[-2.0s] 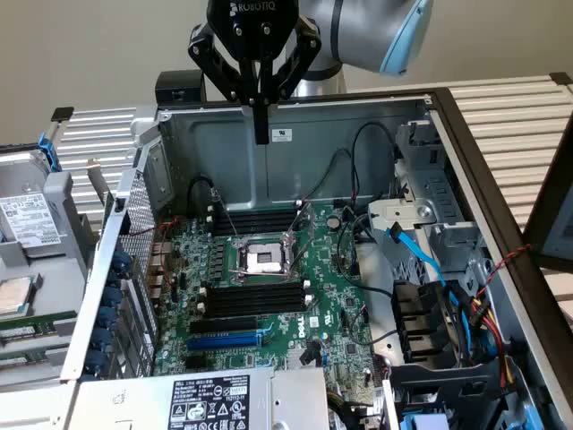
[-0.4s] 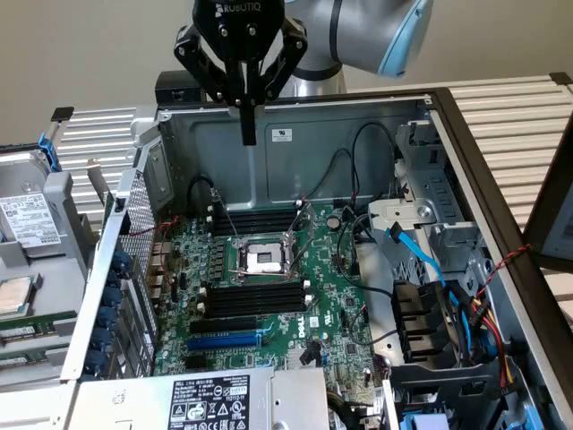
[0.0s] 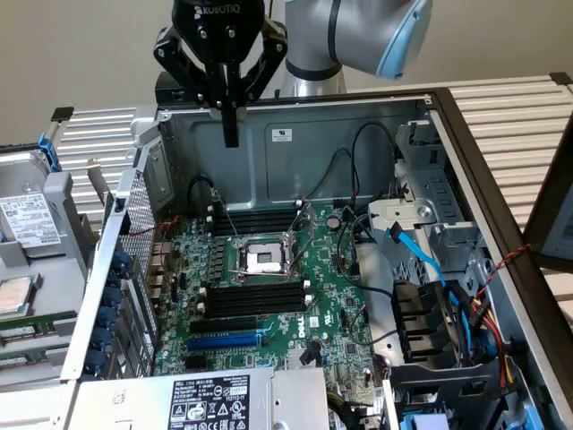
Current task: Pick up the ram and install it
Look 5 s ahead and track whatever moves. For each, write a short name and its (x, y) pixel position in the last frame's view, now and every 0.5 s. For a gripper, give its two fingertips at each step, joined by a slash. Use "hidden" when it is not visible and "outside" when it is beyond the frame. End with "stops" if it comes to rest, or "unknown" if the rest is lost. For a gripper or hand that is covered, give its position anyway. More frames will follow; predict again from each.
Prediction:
black Robotiq gripper: (228, 147)/(235, 147) (207, 149)/(214, 149) (185, 152)/(192, 152) (163, 155)/(170, 154) (143, 158)/(150, 157) (123, 162)/(130, 161) (103, 165)/(110, 164) (83, 170)/(90, 169) (63, 175)/(71, 174) (44, 180)/(52, 179) (24, 185)/(32, 184)

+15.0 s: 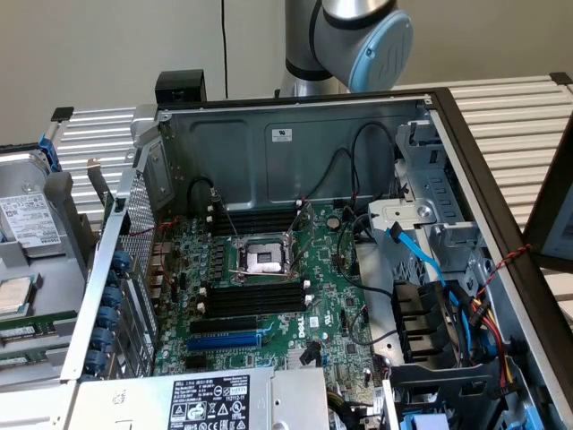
black Robotiq gripper: outside outside outside outside outside outside outside (18, 304)/(22, 300) (23, 315)/(27, 311) (30, 329)/(33, 324) (33, 336)/(36, 332)

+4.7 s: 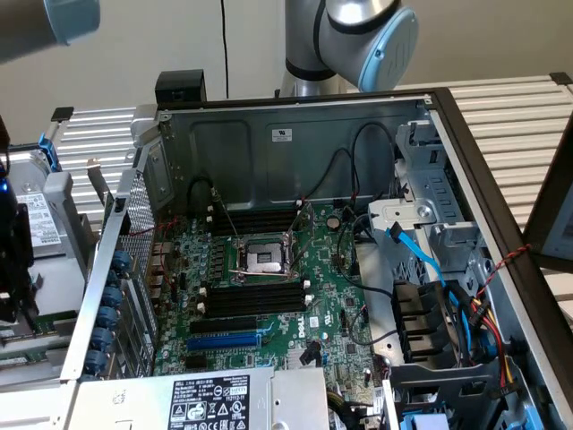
black Robotiq gripper: (33, 334)/(36, 330) (33, 338)/(36, 333) (34, 341)/(37, 337) (33, 348)/(37, 341) (30, 362)/(39, 346) (34, 351)/(37, 346) (33, 350)/(35, 346) (30, 355)/(34, 350) (31, 360)/(34, 354) (32, 364)/(36, 356) (33, 366)/(37, 357)

